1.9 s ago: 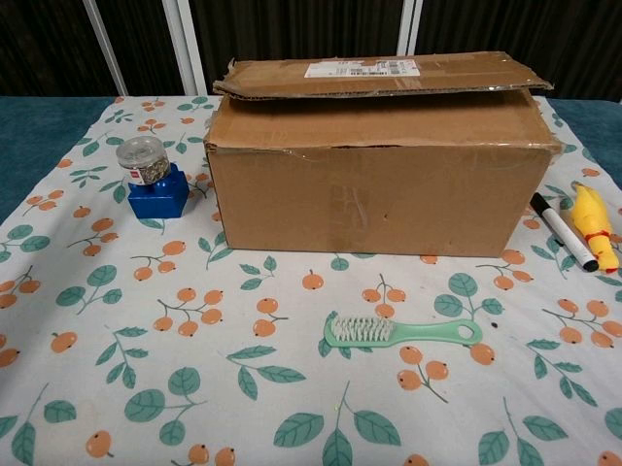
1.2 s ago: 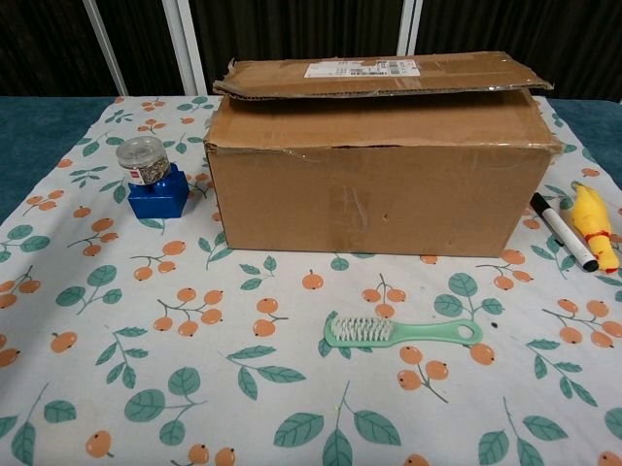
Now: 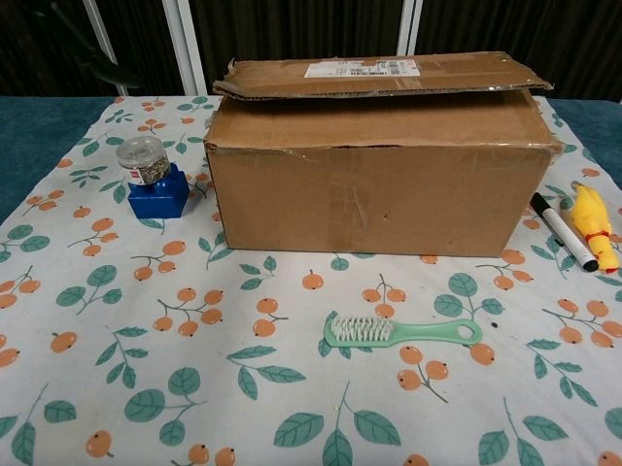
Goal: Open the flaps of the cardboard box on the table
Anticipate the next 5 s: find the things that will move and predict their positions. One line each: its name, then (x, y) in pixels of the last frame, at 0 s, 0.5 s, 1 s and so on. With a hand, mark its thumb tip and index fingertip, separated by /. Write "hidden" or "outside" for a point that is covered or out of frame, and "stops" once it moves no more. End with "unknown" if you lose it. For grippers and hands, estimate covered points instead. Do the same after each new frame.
brown cardboard box: (379, 155) (379, 155) (379, 154) (379, 146) (379, 135) (379, 138) (378, 153) stops
left robot hand: (141, 84)/(97, 50) (206, 98)/(175, 65) (252, 97)/(230, 67) (266, 51)/(245, 34) outside outside outside (58, 14)/(44, 0) outside outside outside

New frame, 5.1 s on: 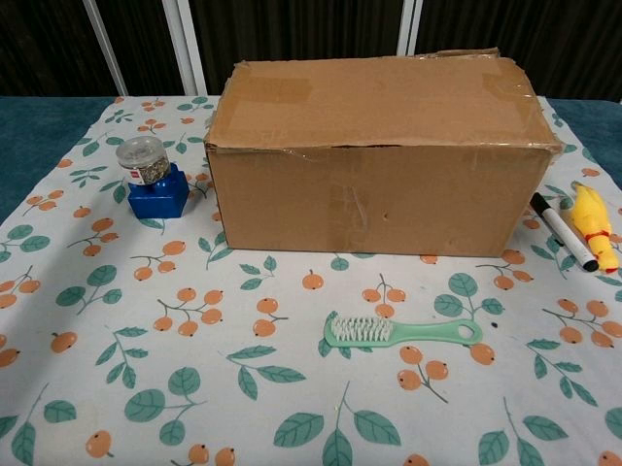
brown cardboard box: (378, 153) (378, 153) (378, 153) (378, 153) (378, 155) (376, 155) (375, 144) (375, 133) (377, 129) stops
right robot hand: outside outside (498, 39)/(468, 21) (498, 53)/(462, 39) (496, 58)/(458, 44) (491, 60)/(445, 47) (483, 41)/(434, 30) outside outside outside outside

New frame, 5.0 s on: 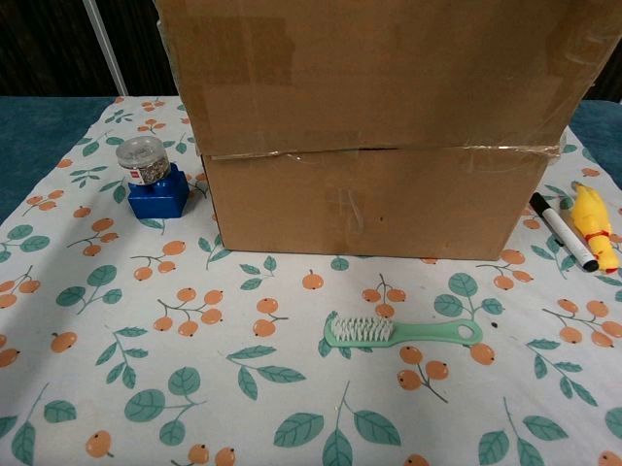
brown cardboard box: (379, 126) (381, 177) (377, 181) stops
left robot hand: outside outside outside outside outside (91, 26)/(121, 0) (203, 20)/(241, 17) (324, 55)/(370, 62) (355, 83)/(383, 101) (357, 93)/(371, 117) (359, 93)/(365, 113)

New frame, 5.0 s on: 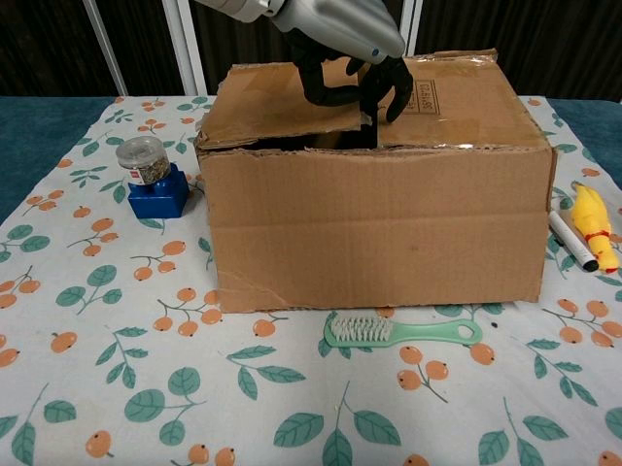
brown cardboard box: (375, 181) (373, 178) (372, 175) (370, 175) (362, 173) (358, 180) stops
left robot hand: (359, 93)/(365, 113) (352, 37)/(351, 52) outside outside outside outside outside outside outside outside outside

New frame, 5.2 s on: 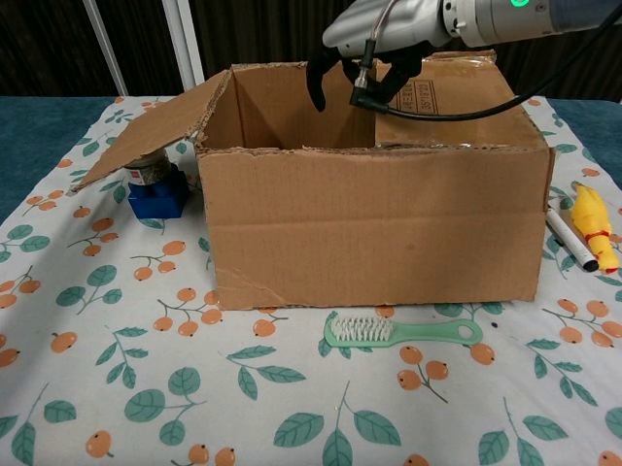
brown cardboard box: (358, 180) (358, 180) (358, 180) (359, 177) (366, 171) (389, 167) (400, 163) (400, 160) (403, 156) (411, 151) (417, 149)
right robot hand: (350, 74)/(321, 109) (371, 86)/(360, 125) (385, 82)/(378, 114) (403, 43)/(392, 74) (448, 10)/(434, 31) (500, 5)/(486, 17) outside outside outside outside outside

